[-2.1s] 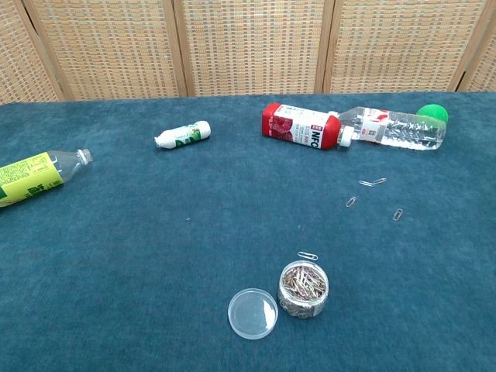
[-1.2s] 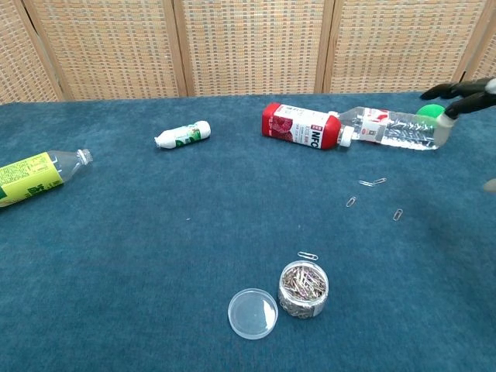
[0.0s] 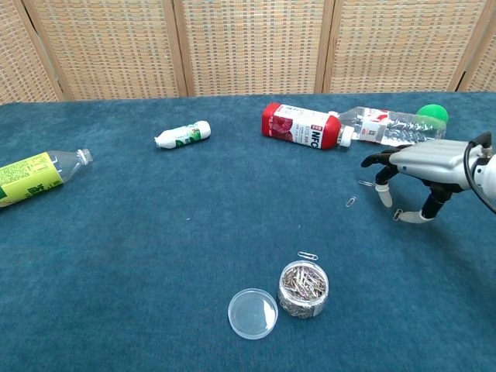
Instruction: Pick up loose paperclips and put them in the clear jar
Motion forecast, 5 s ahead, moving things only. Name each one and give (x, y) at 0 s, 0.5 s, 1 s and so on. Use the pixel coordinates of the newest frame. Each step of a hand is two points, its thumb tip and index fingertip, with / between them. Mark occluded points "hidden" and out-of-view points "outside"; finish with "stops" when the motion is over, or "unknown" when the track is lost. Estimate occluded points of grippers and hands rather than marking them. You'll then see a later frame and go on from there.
silver paperclip: (398, 215) (398, 215) (398, 213) (398, 211) (399, 202) (378, 222) (338, 268) (316, 270) (307, 277) (304, 284) (304, 284)
five-fingered robot hand: (401, 216)/(389, 205) (402, 219)/(391, 211) (401, 219)/(395, 212) (397, 215)/(399, 209) (397, 205)/(401, 200) (376, 227)/(380, 220) (336, 272)/(340, 265) (314, 275)/(318, 268) (305, 280)/(305, 271) (311, 265)/(299, 253) (357, 199)/(348, 188)

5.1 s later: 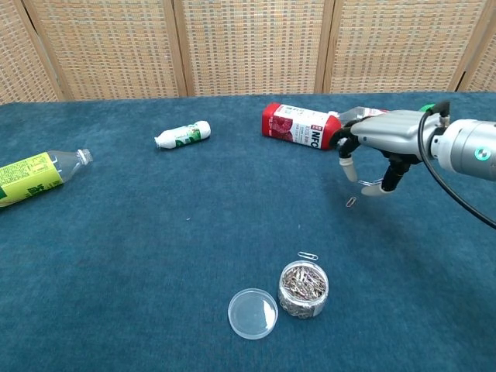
silver paperclip: (351, 202) (351, 202) (351, 202) (351, 203) (354, 202) (351, 192) (342, 220) (330, 259) (310, 272) (308, 280) (305, 285)
five-fingered robot hand: (363, 191)/(354, 180) (353, 197)/(345, 187) (351, 203)/(346, 195) (354, 205)/(349, 199) (354, 206)/(356, 200) (350, 196)/(353, 190) (341, 223)/(344, 217) (328, 262)/(332, 255) (309, 276)/(311, 269) (308, 283)/(305, 274) (315, 275)/(293, 261)

